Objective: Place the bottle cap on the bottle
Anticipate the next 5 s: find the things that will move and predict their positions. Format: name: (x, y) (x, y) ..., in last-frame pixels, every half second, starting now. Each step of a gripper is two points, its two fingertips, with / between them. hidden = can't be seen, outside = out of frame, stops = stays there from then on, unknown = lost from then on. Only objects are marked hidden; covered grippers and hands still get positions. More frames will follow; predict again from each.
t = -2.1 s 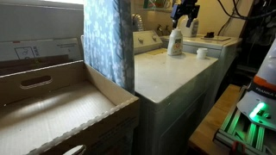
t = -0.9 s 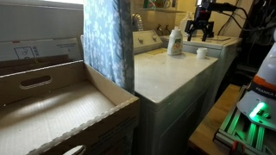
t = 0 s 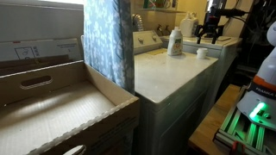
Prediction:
white bottle cap: (202, 53) (202, 53) (202, 54) (200, 54) (196, 55) (190, 54) (187, 53) (183, 54) (180, 54) (175, 53) (177, 53)
gripper: (212, 44)/(199, 44) (207, 44)/(195, 45) (203, 47)/(192, 49) (199, 50)/(188, 51) (194, 52)/(183, 53) (188, 52)/(182, 53) (183, 53)/(182, 53) (180, 52)/(175, 55) (178, 51)/(173, 55) (178, 50)/(177, 51) (177, 53)/(176, 54)

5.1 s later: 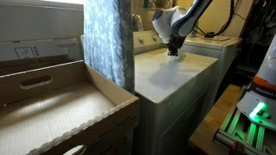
white bottle cap: (177, 53) (178, 54) (176, 53) (176, 53) (177, 53) (177, 53) (177, 53) (177, 53) (179, 53) (183, 49) (188, 39)
gripper: (177, 54)/(176, 55) (177, 53)/(173, 58) (174, 53)/(166, 59) (173, 51)/(162, 55) (182, 44)/(170, 46) (182, 44)/(170, 45) (181, 46)/(170, 45) (183, 50)/(172, 49) (184, 54)/(175, 52) (189, 50)/(180, 50) (198, 32)/(188, 36)

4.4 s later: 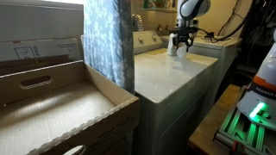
white bottle cap: (182, 52) (187, 41) (192, 31) (195, 25) (193, 19) hidden hidden hidden (178, 21) (177, 22) (177, 24)
gripper: (187, 52)/(178, 51) (197, 36)/(187, 39) (197, 29)/(187, 33) (201, 20)/(191, 26) (197, 12)/(188, 18) (187, 12)/(180, 17) (185, 14)/(178, 19) (182, 18)/(175, 21) (180, 20)/(173, 23) (180, 23)/(173, 26) (180, 24)/(173, 27)

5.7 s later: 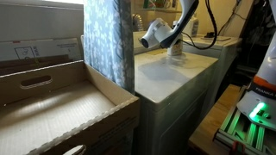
gripper: (179, 24)/(172, 28) (179, 24)/(173, 28) (179, 24)/(173, 28) (180, 25)/(173, 28) (179, 26)/(172, 28) (179, 26)/(172, 28) (179, 29)/(170, 32) (179, 28)/(170, 31) (182, 19)/(172, 24) (182, 15)/(171, 20) (184, 12)/(172, 18)

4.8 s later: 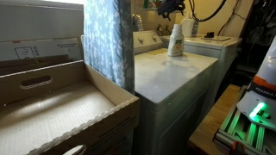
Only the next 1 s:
gripper: (183, 14)/(171, 20) (187, 8)/(174, 14) (187, 3)/(174, 8)

